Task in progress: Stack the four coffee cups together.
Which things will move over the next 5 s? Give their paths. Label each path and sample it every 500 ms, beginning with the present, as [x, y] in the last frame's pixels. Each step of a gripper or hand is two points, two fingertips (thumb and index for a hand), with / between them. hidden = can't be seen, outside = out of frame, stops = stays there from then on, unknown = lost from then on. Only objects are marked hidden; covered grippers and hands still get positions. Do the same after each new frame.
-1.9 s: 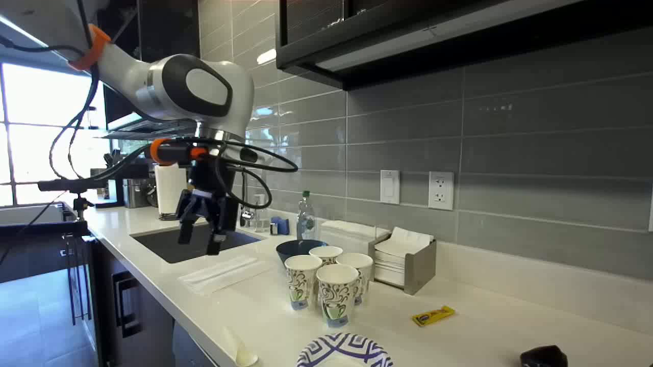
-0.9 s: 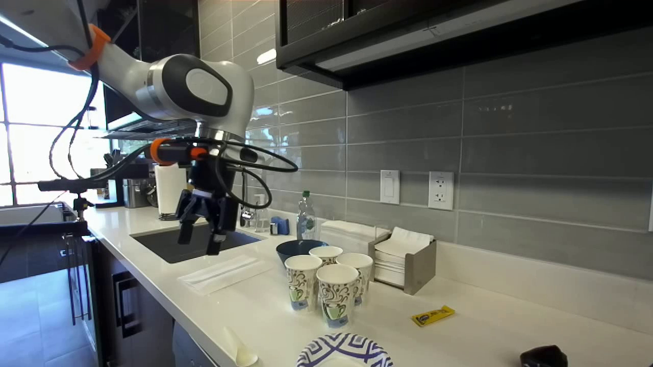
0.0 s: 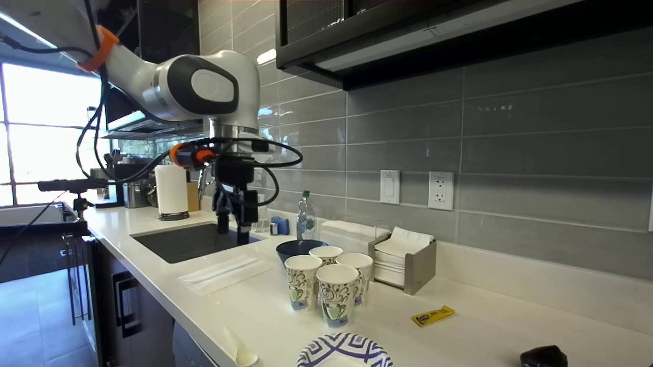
gripper: [243, 243]/[225, 234] [254, 254]/[244, 241] [271, 258]/[265, 244] [279, 268]/[275, 252] [284, 274]/[282, 257] [288, 275]/[288, 257] [288, 283]/[288, 264] [293, 281]/[293, 268] [302, 283]/[300, 264] [301, 285]/[301, 275] [294, 277]/[294, 277]

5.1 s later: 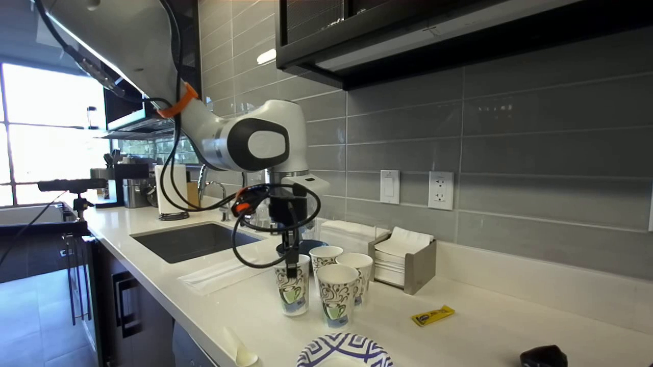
patterned paper coffee cup: [292, 284] [278, 268] [274, 243] [285, 237] [304, 232] [317, 236] [326, 250] [332, 272] [336, 288] stops
gripper: [292, 277]/[292, 276] [278, 259]/[278, 258] [274, 229]/[274, 229] [284, 222]/[284, 222] [308, 213]/[308, 213] [322, 223]/[322, 222] [328, 233]/[328, 232] [331, 241]/[330, 240] [333, 252]/[330, 240] [335, 265]/[330, 244] [334, 290]/[330, 267]

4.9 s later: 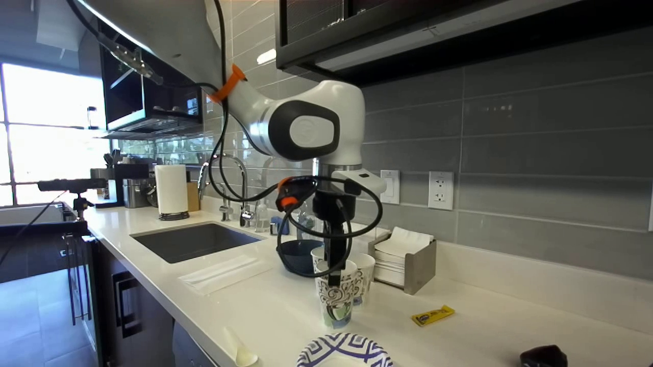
patterned paper coffee cup: [336, 288] [336, 288] [334, 290] [336, 278] [330, 248] [315, 216] [312, 207] [316, 217] [318, 226] [321, 241] [325, 262]
patterned paper coffee cup: [337, 296] [337, 296] [335, 298] [337, 286] [331, 255] [318, 222] [315, 212] [317, 222] [319, 231] [322, 246] [325, 267]
gripper: [334, 284]/[329, 262] [333, 300]/[330, 281] [333, 299]/[332, 293] [339, 283]/[339, 282] [333, 242]/[333, 242] [316, 206]/[315, 205] [317, 196]/[316, 195] [323, 210]/[322, 210] [325, 216]/[325, 216] [328, 223]/[325, 222] [339, 223]/[325, 217]

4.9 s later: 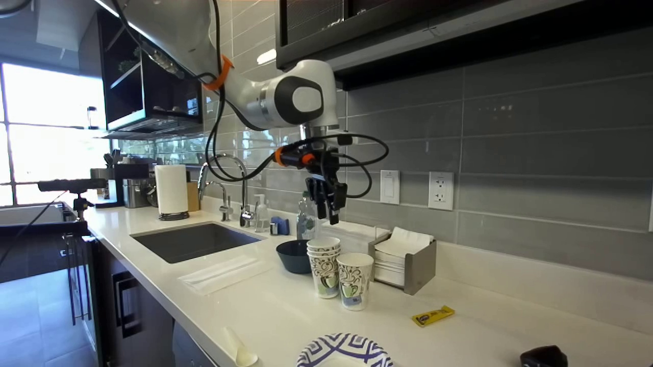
patterned paper coffee cup: [355, 280] [355, 280] [355, 280] [355, 280] [358, 280] [367, 281] [380, 267] [373, 225] [347, 205] [326, 208] [323, 216]
gripper: [334, 224]/[324, 219] [345, 223]/[327, 214] [365, 244]/[349, 231] [374, 277]/[360, 259] [371, 288]/[364, 277] [376, 280]/[375, 279] [392, 261]/[391, 261] [386, 209]/[385, 208] [355, 189]/[354, 189] [336, 195]/[335, 195] [335, 203]/[334, 203]

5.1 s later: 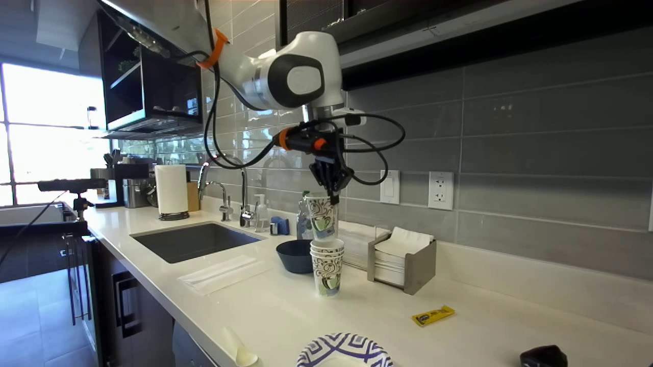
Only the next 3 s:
patterned paper coffee cup: [322, 217] [322, 224] [325, 239] [327, 255] stops
red cup: hidden hidden hidden [178, 228] [193, 240] [203, 248] [203, 248]
human hand: outside outside outside [167, 224]/[168, 230] [184, 236]/[184, 242] [195, 244]/[193, 250] [195, 245]/[193, 250]
gripper: [335, 204]/[334, 204] [334, 211]/[333, 211] [338, 217]/[331, 215] [344, 216]/[325, 208] [344, 205]/[317, 194] [332, 204]/[304, 192] unknown

